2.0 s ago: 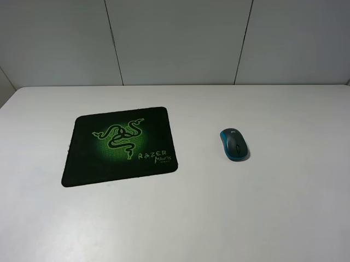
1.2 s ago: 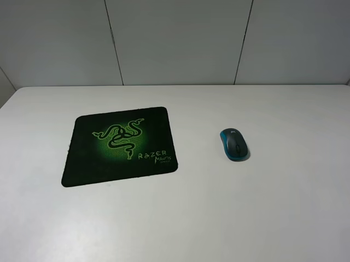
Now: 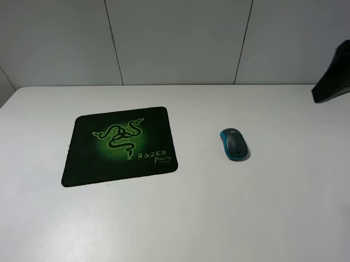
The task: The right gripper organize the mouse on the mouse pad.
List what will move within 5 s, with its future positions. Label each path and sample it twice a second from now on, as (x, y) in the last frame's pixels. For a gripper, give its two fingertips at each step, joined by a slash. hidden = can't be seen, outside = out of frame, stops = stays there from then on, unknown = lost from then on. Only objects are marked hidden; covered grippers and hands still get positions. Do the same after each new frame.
black and teal computer mouse: (234, 145) (234, 145) (234, 145) (234, 145) (234, 145) (234, 145) (234, 145) (236, 144) (240, 140) (238, 121) (196, 119)
right gripper: (316, 103)/(349, 98) (254, 123)/(301, 117) (234, 133)/(274, 128) (225, 135)/(262, 128) (220, 140)/(255, 130) (222, 148)/(256, 137) (221, 151)/(253, 141) (224, 151)/(250, 142) (228, 148)/(252, 138) (224, 129)/(250, 120) (182, 129)/(208, 118)

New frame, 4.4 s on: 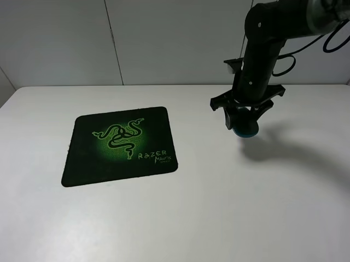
black and teal computer mouse: (243, 121) (201, 120) (159, 118) (136, 131) (132, 140) (132, 141) stops
right gripper: (229, 129)/(255, 120) (187, 129)/(213, 118) (145, 128)/(170, 116) (123, 140)/(147, 128) (120, 148)/(143, 136) (119, 149)/(143, 137) (115, 148)/(144, 135) (110, 147)/(145, 132) (110, 134)/(148, 118) (109, 121)/(152, 104) (146, 133)/(198, 120)

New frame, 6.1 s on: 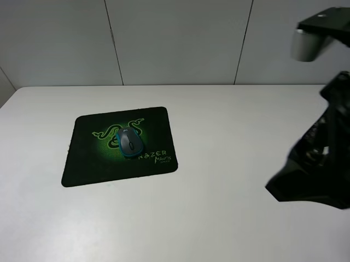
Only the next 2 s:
right gripper: (268, 191)/(349, 191) (331, 202)/(349, 207) outside outside outside

